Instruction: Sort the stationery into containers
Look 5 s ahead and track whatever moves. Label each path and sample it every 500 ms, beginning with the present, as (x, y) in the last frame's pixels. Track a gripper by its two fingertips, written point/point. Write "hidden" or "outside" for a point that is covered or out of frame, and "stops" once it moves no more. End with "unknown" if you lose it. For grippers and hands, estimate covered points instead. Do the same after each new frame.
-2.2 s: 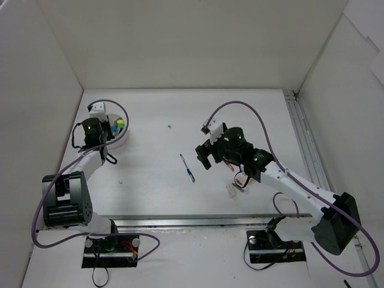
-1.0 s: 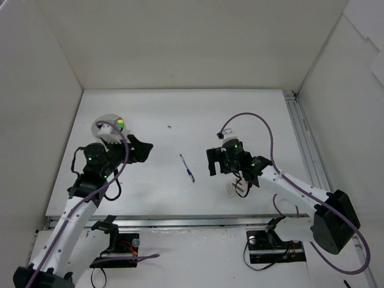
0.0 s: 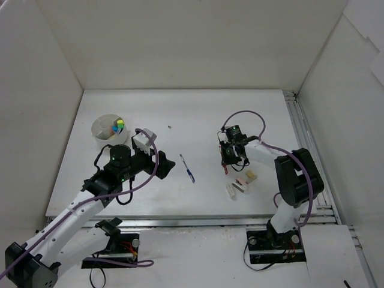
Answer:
red pen: (223, 160) (209, 162) (197, 165) hidden hidden hidden hidden hidden hidden hidden hidden
robot's left gripper: (158, 152)/(175, 162) (186, 164)/(197, 185) (192, 162)/(197, 183) (195, 166)/(197, 176) (193, 166)/(194, 169) (168, 152)/(168, 152) (100, 116)/(101, 116) (92, 112)/(92, 111) (101, 109)/(101, 109) (107, 118)/(109, 117) (93, 118)/(111, 112)
robot's right gripper: (223, 163)/(223, 163) (206, 165)/(207, 165) (197, 173)/(197, 173) (194, 177)/(194, 178) (197, 171)/(200, 173) (213, 152)/(216, 157) (215, 147)/(225, 154) (219, 146)/(232, 153) (220, 147)/(233, 153) (221, 148)/(234, 154) (221, 154)/(237, 159)

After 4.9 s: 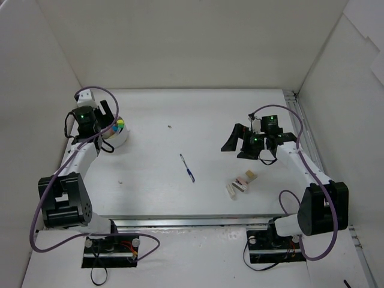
blue pen: (187, 168) (187, 168) hidden hidden (186, 168) (185, 177) hidden hidden hidden hidden hidden
robot's left gripper: (94, 119)/(110, 114) (93, 122)/(114, 115) (101, 143)/(122, 137) (114, 142)/(135, 143) (155, 151)/(170, 167) (177, 161)/(185, 183) (185, 170)/(188, 182) (186, 177)/(187, 178) (160, 150)/(160, 151) (102, 108)/(103, 108) (103, 97)/(104, 97)
robot's right gripper: (221, 150)/(236, 156) (198, 168)/(217, 162) (187, 181)/(201, 173) (191, 178)/(192, 178) (192, 177)/(193, 177) (194, 188)/(194, 188) (191, 186)/(191, 186) (189, 179)/(192, 179) (193, 160)/(210, 158) (205, 152)/(223, 149) (208, 149)/(226, 147)

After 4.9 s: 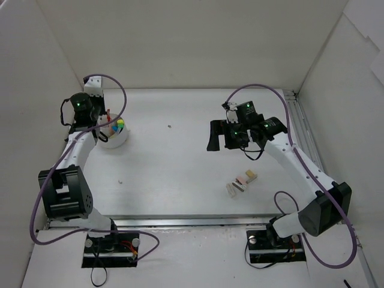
white eraser: (230, 190) (230, 190) (230, 190) (230, 190) (230, 190) (230, 190) (230, 190) hidden (199, 176) (194, 176) (191, 173)
robot's left gripper: (101, 100)/(101, 100) (104, 102)/(104, 102) (101, 115)/(105, 114) (99, 120)/(116, 117) (128, 127)/(149, 127) (153, 146)/(172, 151) (156, 152)/(175, 159) (156, 152)/(175, 160) (178, 158)/(190, 170) (196, 169)/(197, 185) (196, 174)/(196, 175)
robot's right gripper: (208, 149)/(226, 147) (209, 149)/(227, 148) (212, 150)/(230, 150) (215, 153)/(233, 152) (229, 166)/(248, 168) (228, 182)/(247, 184) (216, 194)/(232, 193) (224, 192)/(225, 192) (207, 183)/(208, 182) (194, 183)/(195, 182) (194, 186)/(196, 179)

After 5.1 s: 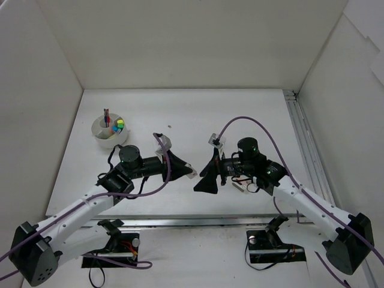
white eraser: (190, 172) (165, 149) hidden hidden (97, 116) (97, 119) (98, 122) hidden hidden hidden hidden
robot's left gripper: (192, 168)/(192, 169) (128, 127)/(130, 127) (91, 112)/(93, 112) (90, 113)/(92, 112) (95, 111)/(96, 111) (97, 119)/(98, 119) (93, 117)/(95, 117) (92, 106)/(94, 105) (101, 108)/(102, 108) (100, 112)/(101, 112) (100, 116)/(101, 115)
robot's right gripper: (194, 189)/(199, 176) (195, 174)/(204, 163) (198, 160)/(210, 153) (201, 157)/(212, 152) (202, 156)/(213, 151) stops

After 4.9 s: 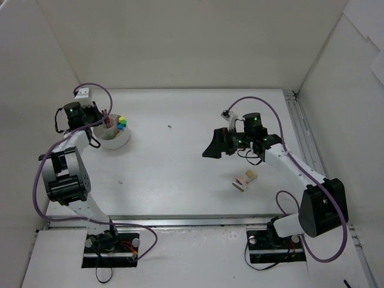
robot's left gripper: (99, 116)/(101, 115) (99, 123)/(100, 123) (99, 127)/(100, 126) (93, 129)/(105, 127) (84, 122)/(104, 118) (108, 129)/(128, 128) (123, 135)/(142, 136) (130, 133)/(150, 136) (135, 137)/(155, 142) (132, 138)/(152, 143) (135, 138)/(155, 144)
robot's right gripper: (203, 154)/(213, 150) (203, 154)/(214, 149) (204, 154)/(214, 150) (204, 155)/(214, 150) (213, 155)/(228, 154) (232, 177)/(250, 185) (240, 174)/(257, 185) (233, 175)/(251, 182) (225, 189)/(244, 190) (227, 192)/(239, 191) (228, 186)/(234, 186)

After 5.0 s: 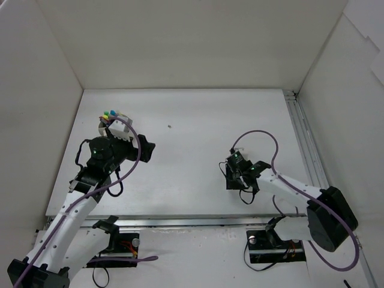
small pink and white stapler: hidden (215, 170) (203, 162) (202, 158) (201, 158) (147, 131) hidden hidden hidden hidden hidden
robot's left gripper: (134, 138)/(154, 144) (172, 149)/(185, 160) (192, 152)/(203, 160) (202, 154)/(207, 158) (201, 155)/(204, 157) (142, 125)/(146, 125) (110, 127)/(115, 128) (92, 126)/(96, 125) (90, 124)/(94, 122) (99, 124)/(103, 122) (103, 127)/(107, 125)
robot's right gripper: (229, 187)/(234, 187) (216, 178)/(221, 176) (201, 170)/(206, 168) (200, 168)/(204, 165) (195, 170)/(212, 161) (205, 165)/(225, 159) (207, 163)/(228, 155) (209, 162)/(230, 154) (212, 161)/(233, 154) (213, 160)/(235, 153) (215, 159)/(237, 152)

